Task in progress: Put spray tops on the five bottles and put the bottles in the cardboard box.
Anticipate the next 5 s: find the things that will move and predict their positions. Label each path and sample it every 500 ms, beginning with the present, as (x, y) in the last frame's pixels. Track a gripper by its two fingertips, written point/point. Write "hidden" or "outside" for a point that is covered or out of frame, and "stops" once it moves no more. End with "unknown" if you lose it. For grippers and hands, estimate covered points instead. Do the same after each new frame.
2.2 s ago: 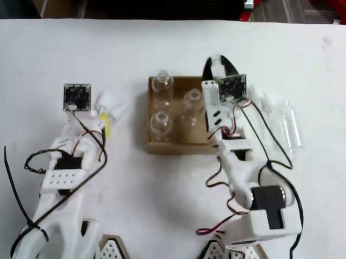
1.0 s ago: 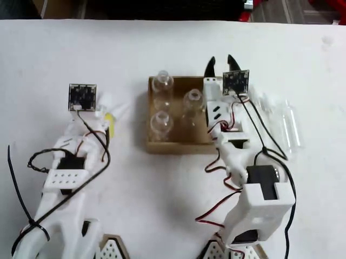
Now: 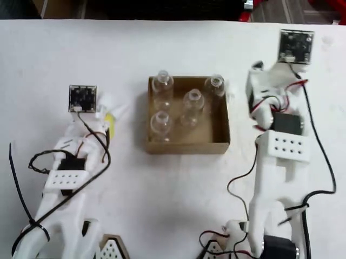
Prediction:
cardboard box: (188, 115) (188, 115) (188, 115) (188, 115) (182, 116) stops
clear plastic bottle: (214, 94) (213, 94) (213, 94) (212, 93) (205, 95) stops
clear plastic bottle: (163, 91) (163, 91) (163, 91) (162, 91) (155, 92) stops
clear plastic bottle: (192, 108) (192, 108) (192, 108) (191, 108) (186, 109) stops
clear plastic bottle: (161, 127) (161, 127) (161, 127) (161, 127) (155, 129) stops
right gripper: (261, 63)/(277, 63) (254, 76)/(270, 76) (247, 90)/(262, 89) (242, 95)/(257, 94) (234, 95)/(250, 93) (246, 96)/(262, 95) (272, 97)/(287, 98) (282, 99)/(294, 102) (283, 100)/(293, 102) (297, 86)/(307, 88) (311, 73)/(320, 75)

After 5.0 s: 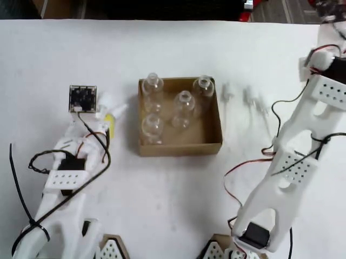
clear plastic bottle: hidden hidden (240, 119) (231, 111) (222, 111) (217, 118) (211, 125) (209, 128) stops
right gripper: (311, 73)/(320, 75) (302, 68)/(313, 70) (263, 74)/(273, 75) (230, 74)/(240, 74) (222, 77)/(230, 76) (217, 89)/(225, 87) (212, 100)/(220, 99) (210, 105)/(218, 103) (211, 105)/(234, 103) (213, 103)/(247, 99) (249, 117)/(266, 118)

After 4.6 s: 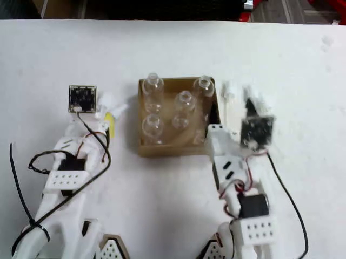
left gripper: (103, 113)/(108, 113) (103, 113)/(108, 113) (96, 114)/(101, 114) (88, 116)/(92, 116) (86, 116)/(90, 117) (86, 116)/(90, 117) (86, 116)/(98, 116) (86, 116)/(100, 116) stops
right gripper: (214, 103)/(249, 98) (258, 121)/(270, 123) (261, 148)/(268, 150) (254, 177)/(260, 178) (252, 182)/(258, 184) stops

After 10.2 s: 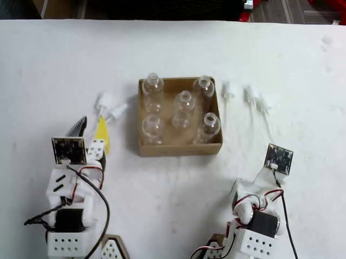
left gripper: (86, 116)/(101, 115) (86, 116)/(101, 115) (86, 116)/(101, 116) (83, 115)/(99, 115) (77, 106)/(96, 111) (93, 82)/(109, 84) (94, 85)/(108, 89) (98, 96)/(111, 100) (96, 77)/(107, 79) (93, 50)/(102, 52) (101, 40)/(113, 43)

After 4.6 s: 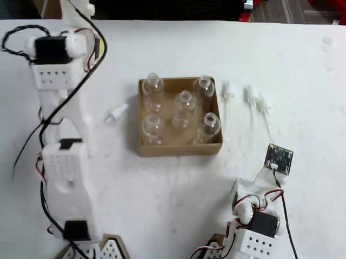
white spray top: hidden hidden (121, 44) (125, 17) (133, 17) (135, 19) (135, 19) (137, 29) (146, 46) (153, 59) (151, 66)
left gripper: (92, 45)/(101, 46) (103, 39)/(116, 42) (115, 34)/(131, 37) (117, 6)/(134, 7) (126, 7)/(142, 5) (130, 8)/(145, 6) (129, 8)/(144, 6) (132, 21)/(145, 19) (141, 37)/(153, 36) (148, 49)/(161, 51) (145, 57)/(158, 58)

